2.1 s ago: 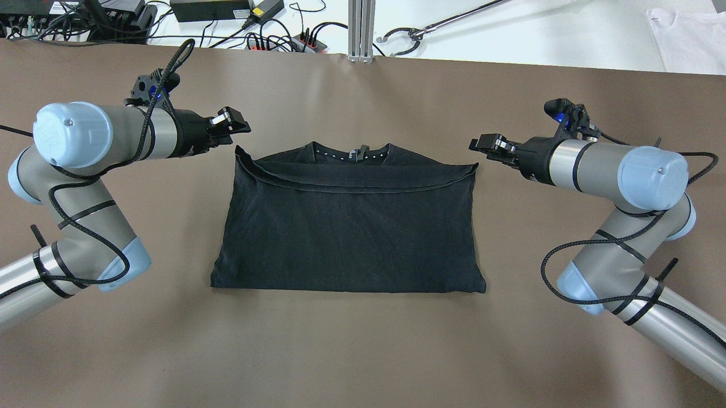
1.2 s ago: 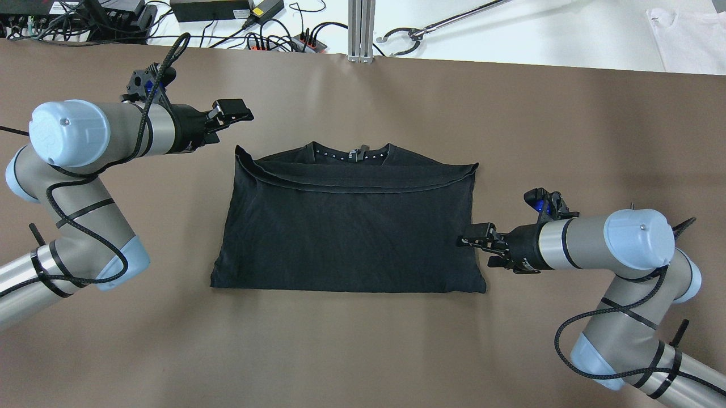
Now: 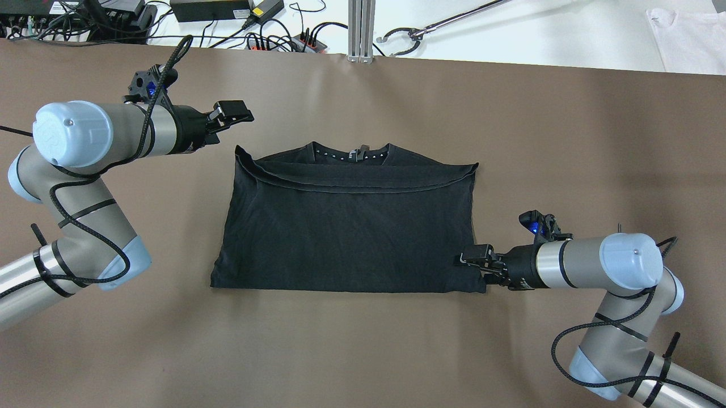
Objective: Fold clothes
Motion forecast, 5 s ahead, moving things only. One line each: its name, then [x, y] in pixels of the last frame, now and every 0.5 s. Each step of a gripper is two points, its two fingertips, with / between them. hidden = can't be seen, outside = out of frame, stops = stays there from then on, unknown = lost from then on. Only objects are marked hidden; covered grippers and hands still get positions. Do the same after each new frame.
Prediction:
black folded T-shirt: [352, 222] [352, 222] [352, 222] [352, 222] [352, 222] [354, 225] [352, 248] [348, 271] [348, 277] stops
robot's left gripper: [220, 137]/[251, 116] [220, 135]/[251, 114] [220, 135]/[252, 114] [220, 135]/[251, 114] [220, 135]/[251, 114] [220, 135]/[251, 114] [218, 134]/[249, 113] [219, 135]/[250, 114] [220, 136]/[251, 115] [224, 136]/[255, 115] [237, 170]/[266, 147]
robot's right gripper: [455, 261]/[482, 278] [458, 263]/[485, 280] [457, 269]/[484, 285] [455, 274]/[480, 289] [463, 281]/[466, 282] [469, 276]/[470, 277] [442, 330]/[443, 330] [420, 373]/[421, 373] [415, 378]/[418, 379] [412, 348]/[440, 360] [431, 297]/[462, 315]

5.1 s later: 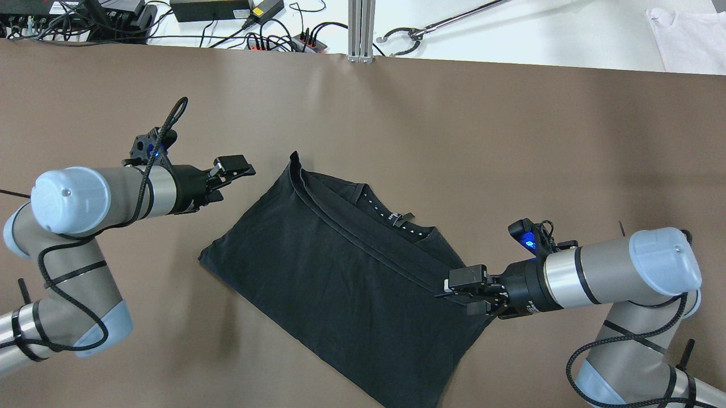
black folded T-shirt: [349, 281] [349, 281] [349, 281] [349, 281] [349, 281] [350, 281] [350, 281] [352, 280] [356, 275] [358, 262] [358, 247]
robot's left gripper: [233, 181]/[263, 157] [204, 219]/[234, 197] [207, 246]/[238, 228] [197, 255]/[228, 238] [197, 257]/[228, 241] [196, 258]/[227, 243] [210, 253]/[224, 246] [224, 249]/[225, 249] [223, 238]/[224, 237] [238, 197]/[239, 196] [267, 158]/[268, 157]
robot's right gripper: [434, 291]/[464, 308] [440, 272]/[470, 291] [441, 269]/[470, 288] stops

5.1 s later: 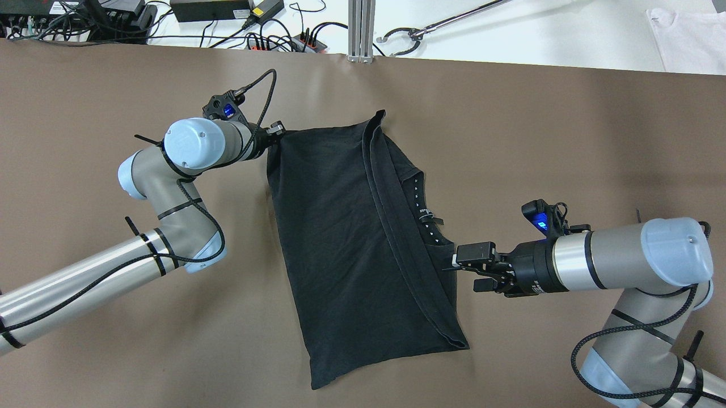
black folded T-shirt: [358, 244] [353, 227] [354, 221] stops
robot's left gripper: [271, 150]/[272, 149] [281, 119]/[282, 118] [297, 106]/[298, 105] [302, 100]/[304, 100] [294, 82]/[316, 69] [279, 73]/[313, 52] [241, 78]/[275, 55] [223, 87]/[257, 64] [224, 91]/[258, 68] stops
robot's right gripper: [442, 264]/[471, 284] [443, 265]/[472, 284] [443, 265]/[472, 284] [444, 263]/[473, 283] [450, 251]/[480, 267] [452, 228]/[486, 234] [425, 207]/[464, 203] [387, 197]/[425, 191] [370, 184]/[406, 178] [367, 187]/[401, 181] [370, 191]/[401, 184]

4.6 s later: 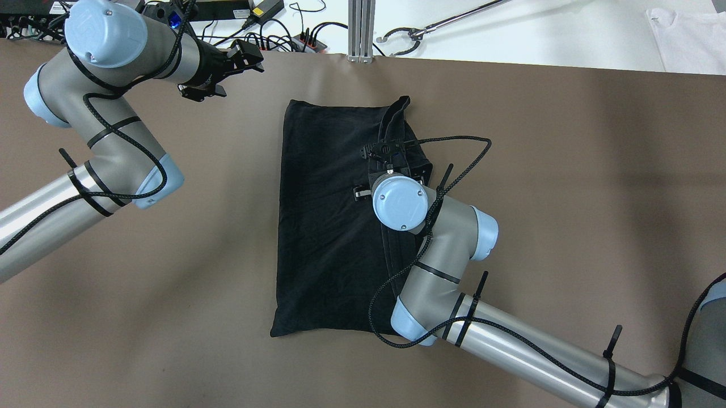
robot's right gripper: [367, 188]/[400, 182] [372, 191]/[401, 185] [376, 191]/[399, 185] [377, 189]/[398, 183] [383, 186]/[396, 181] [386, 182]/[391, 181] [376, 187]/[398, 180] stops

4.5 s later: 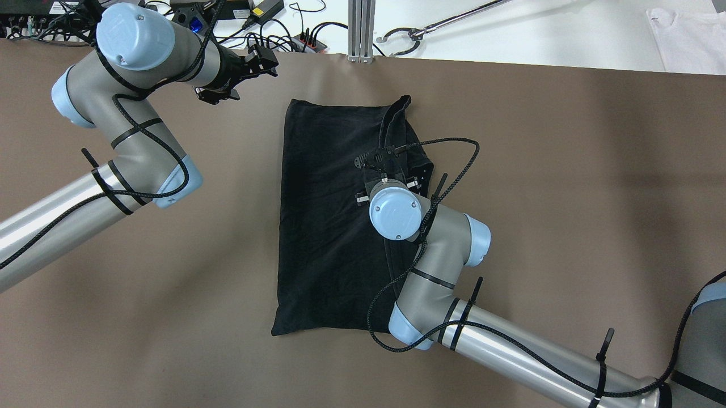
black folded T-shirt: [353, 218] [353, 218] [353, 218] [353, 218] [360, 214] [369, 211] [370, 209] [370, 209] [370, 209] [373, 208] [380, 207]
robot's right gripper: [377, 187]/[391, 183] [378, 188]/[392, 183] [385, 186]/[387, 186] [386, 183]/[387, 183] [399, 179]/[400, 179] [403, 177]/[404, 177] [403, 176]/[404, 176] [402, 176]/[405, 175] [403, 175]/[404, 175] [408, 167]/[408, 167] [439, 170]/[439, 170]

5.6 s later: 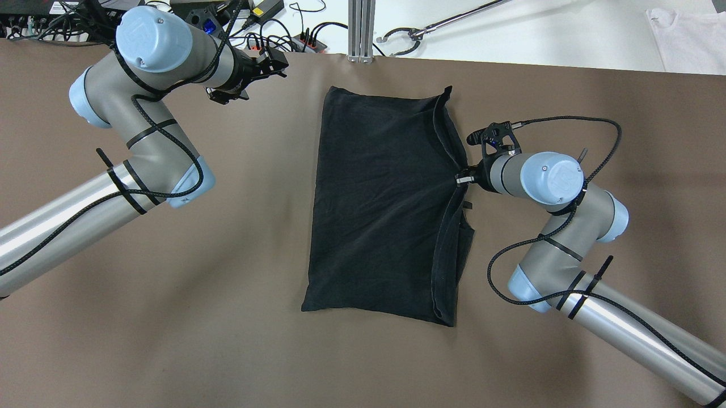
robot's left gripper: [249, 94]/[283, 73] [248, 94]/[282, 74] [250, 93]/[285, 72] [257, 89]/[292, 68] [266, 83]/[300, 63] [274, 80]/[309, 60] stops
robot's right gripper: [466, 171]/[466, 171] [459, 169]/[469, 166] [432, 159]/[466, 153] [438, 157]/[471, 150] [459, 162]/[493, 153] [494, 165]/[528, 156] [475, 155]/[509, 154] [453, 175]/[489, 177] [442, 175]/[478, 175] [453, 186]/[489, 186] [477, 206]/[513, 204]

